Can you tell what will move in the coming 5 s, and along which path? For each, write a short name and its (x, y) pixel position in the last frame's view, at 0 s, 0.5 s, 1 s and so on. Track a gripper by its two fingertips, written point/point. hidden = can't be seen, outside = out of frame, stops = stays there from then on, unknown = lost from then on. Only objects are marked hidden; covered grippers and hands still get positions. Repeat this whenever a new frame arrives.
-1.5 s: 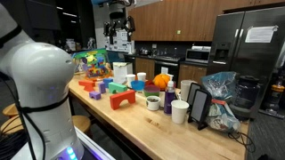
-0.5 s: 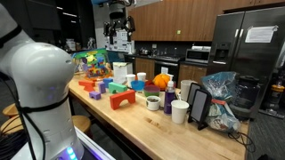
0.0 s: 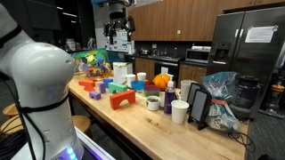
gripper: (129, 43)/(113, 45) (128, 45)/(112, 47) (131, 52)/(114, 53) (133, 61)/(118, 62) (130, 68)/(117, 69) (128, 72)/(117, 73) (128, 72)/(117, 73) (128, 72)/(117, 73) (127, 73)/(116, 74) (125, 82)/(116, 81) (124, 88)/(117, 86)

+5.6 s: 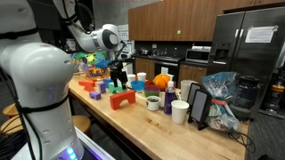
large red arch block: (122, 99) (122, 99) (122, 99) (122, 99) (122, 99) (122, 99) (122, 98) (119, 91) (118, 88) (117, 84) (116, 81)
gripper: (124, 89)/(117, 87) (127, 92)/(120, 89) (128, 99)/(120, 94) (128, 100)/(120, 95) (128, 98)/(122, 95) (128, 97)/(124, 95) (128, 96)/(124, 95) (125, 90)/(120, 90) (124, 83)/(118, 84) (120, 82)/(114, 83) (118, 79)/(112, 81)

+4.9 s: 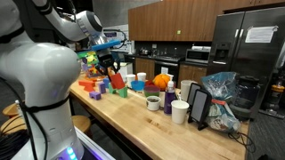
large red arch block: (116, 81) (113, 77) (112, 72) (111, 69) (110, 70) (109, 71) (112, 71) (115, 73) (117, 75) (118, 77) (116, 77)
gripper: (119, 79)/(112, 82) (114, 77)/(108, 79) (113, 70)/(107, 72) (112, 67)/(107, 69) (110, 69)/(105, 71) (109, 68)/(105, 70) (112, 69)/(107, 70) (118, 69)/(114, 70) (122, 71)/(118, 72) (120, 73)/(116, 74) (116, 76)/(112, 76)

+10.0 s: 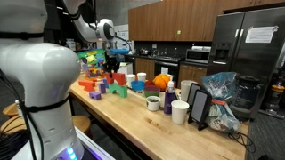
gripper: (116, 77)/(112, 78) (115, 75)/(111, 77) (115, 74)/(111, 75) (117, 74)/(113, 75) (117, 75)/(113, 76) (117, 76)/(113, 77) (117, 76)/(113, 77) (119, 76)/(112, 77) (120, 74)/(111, 76) (119, 72)/(110, 74) (115, 68)/(106, 71)

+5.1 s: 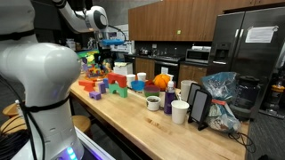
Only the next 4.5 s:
gripper: (114, 68)/(104, 70) (112, 68)/(100, 72) (121, 76)/(106, 80) (125, 82)/(108, 84) (125, 82)/(109, 85) (119, 86)/(103, 87) (110, 89)/(96, 91) (106, 89)/(93, 92) (97, 91)/(84, 93) (89, 92)/(76, 94)

